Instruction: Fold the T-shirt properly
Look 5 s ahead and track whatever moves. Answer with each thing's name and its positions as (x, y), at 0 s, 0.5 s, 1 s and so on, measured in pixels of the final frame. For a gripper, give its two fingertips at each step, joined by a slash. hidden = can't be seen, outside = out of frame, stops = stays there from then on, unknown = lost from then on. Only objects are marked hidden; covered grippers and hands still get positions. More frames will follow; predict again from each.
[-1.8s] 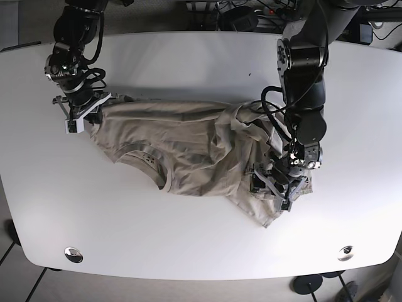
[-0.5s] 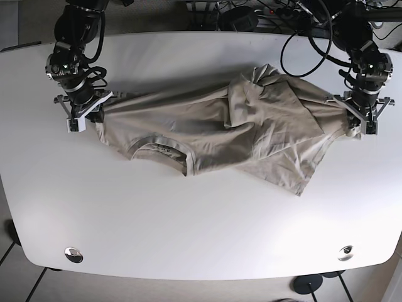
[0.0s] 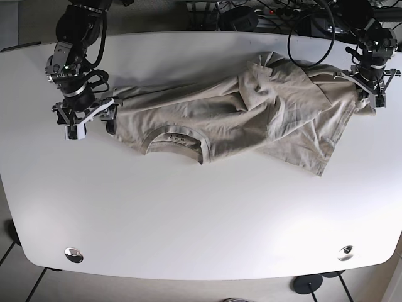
beige T-shirt: (246, 111) (242, 112) (240, 112) (220, 120) (201, 128) (187, 144) (198, 197) (209, 190) (220, 125) (221, 118) (221, 118)
robot's left gripper: (364, 102)/(363, 102) (354, 107)/(353, 107) (354, 107)/(354, 107) (357, 109)/(356, 109) (355, 115)/(354, 115) (344, 194)/(343, 194) (373, 300)/(372, 300) (350, 173)/(349, 173) (348, 101)/(347, 101) (365, 135)/(348, 135) (363, 149)/(350, 151)
robot's right gripper: (115, 135)/(87, 135) (200, 158)/(171, 174) (225, 148)/(200, 161) (195, 151)/(193, 152) (117, 134)/(115, 135) (75, 199)/(73, 199) outside (78, 172)/(76, 172) (87, 101)/(85, 101) (97, 135)/(69, 133) (113, 149)/(88, 147)

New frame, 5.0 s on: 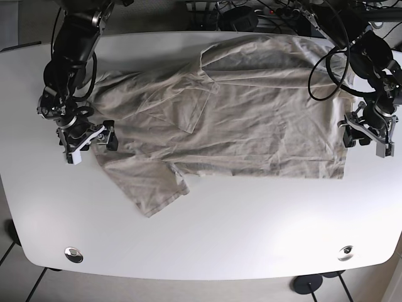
beige T-shirt: (221, 118) (221, 117) (221, 116) (221, 116) (222, 115) (220, 145) (214, 196) (208, 247) (209, 201) (211, 135) (212, 128)
robot's left gripper: (363, 149)/(350, 151) (363, 148)/(352, 151) (352, 146)/(336, 150) (354, 150)/(337, 151) (336, 158)/(335, 158) (358, 172)/(357, 172) (356, 298)/(356, 298) (382, 300)/(382, 300) (366, 155)/(366, 155) (365, 104)/(365, 104) (368, 105)/(352, 102)
robot's right gripper: (113, 149)/(88, 147) (115, 141)/(114, 141) (116, 142)/(115, 142) (116, 142)/(115, 142) (119, 142)/(117, 142) (108, 147)/(106, 147) (76, 281)/(74, 282) (57, 296)/(56, 296) (85, 120)/(84, 120) (95, 70)/(93, 70) (97, 88)/(76, 89)

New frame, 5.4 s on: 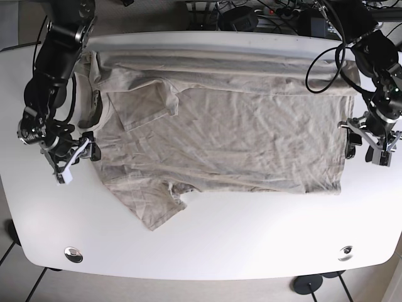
beige T-shirt: (212, 128) (212, 128) (212, 128) (212, 128) (213, 127) (213, 127) (211, 132) (201, 180) (182, 286) (132, 221) (103, 178)
robot's left gripper: (369, 163)/(351, 160) (362, 165)/(346, 162) (362, 165)/(345, 162) (359, 176)/(345, 178) (344, 171)/(332, 175) (331, 174)/(330, 174) (353, 165)/(352, 165) (342, 272)/(341, 272) outside (350, 169)/(349, 169) (297, 193)/(291, 191)
robot's right gripper: (97, 157)/(78, 159) (118, 159)/(100, 160) (115, 157)/(113, 157) (115, 157)/(114, 158) (114, 158)/(112, 158) (113, 162)/(111, 162) (115, 144)/(113, 145) (83, 256)/(81, 256) outside (94, 130)/(93, 131) (115, 51)/(113, 52)

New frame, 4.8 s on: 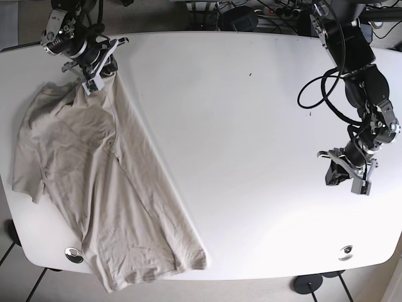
beige T-shirt: (102, 182) (104, 172) (104, 172) (105, 171) (152, 150) (181, 130) (187, 126) (200, 125) (237, 119) (242, 115) (244, 115)
robot's left gripper: (336, 184)/(335, 184) (249, 204)/(234, 199) (280, 194)/(266, 189) (331, 205)/(316, 203) (359, 197)/(344, 198) (345, 165)/(331, 165) (331, 170)/(317, 172) (348, 162)/(347, 162) (388, 124)/(387, 124) (395, 142)/(385, 145) (357, 182)/(347, 183)
robot's right gripper: (113, 75)/(111, 75) (122, 67)/(105, 73) (129, 170)/(101, 178) (143, 177)/(120, 180) (224, 143)/(205, 156) (247, 83)/(232, 105) (225, 126)/(203, 145) (131, 137)/(106, 140) (120, 116)/(97, 115) (140, 137)/(120, 137) (139, 136)/(138, 136)

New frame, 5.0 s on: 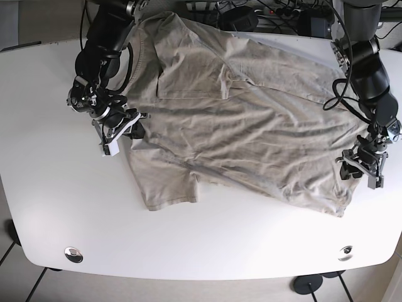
beige T-shirt: (244, 115) (244, 115) (243, 109) (242, 103) (242, 102) (241, 102) (239, 101) (229, 127) (219, 245) (221, 239) (225, 163)
robot's left gripper: (357, 182)/(347, 183) (372, 167)/(356, 170) (376, 134)/(370, 134) (378, 114)/(367, 113) (388, 153)/(373, 156) (369, 156)/(355, 161) (351, 160)/(350, 160) (347, 191)/(347, 191) outside (369, 225)/(369, 225) (363, 122)/(362, 122)
robot's right gripper: (139, 136)/(138, 136) (138, 136)/(137, 136) (137, 135)/(136, 135) (137, 136)/(136, 137) (137, 136)/(136, 136) (137, 136)/(136, 136) (132, 140)/(131, 140) (120, 176)/(118, 176) outside (99, 212)/(98, 212) (108, 104)/(107, 105)

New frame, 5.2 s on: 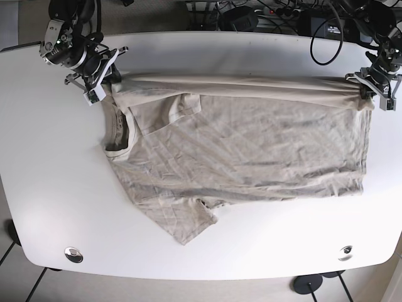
beige T-shirt: (229, 146) (229, 139) (229, 134) (229, 133) (228, 125) (226, 118) (223, 132) (216, 221) (215, 236) (222, 157) (223, 137)
robot's left gripper: (368, 102)/(367, 102) (376, 101)/(364, 100) (365, 153)/(352, 150) (383, 160)/(371, 162) (379, 156)/(366, 166) (344, 170)/(343, 170) (346, 172)/(345, 172) (369, 299)/(368, 299) (370, 234)/(369, 234) (360, 131)/(359, 131) (371, 109)/(353, 108)
robot's right gripper: (116, 82)/(115, 82) (130, 73)/(101, 85) (128, 175)/(105, 178) (150, 170)/(130, 173) (141, 167)/(139, 168) (146, 167)/(144, 167) (120, 153)/(118, 153) (72, 283)/(70, 283) (82, 219)/(80, 220) (113, 105)/(111, 106) (119, 79)/(97, 85)

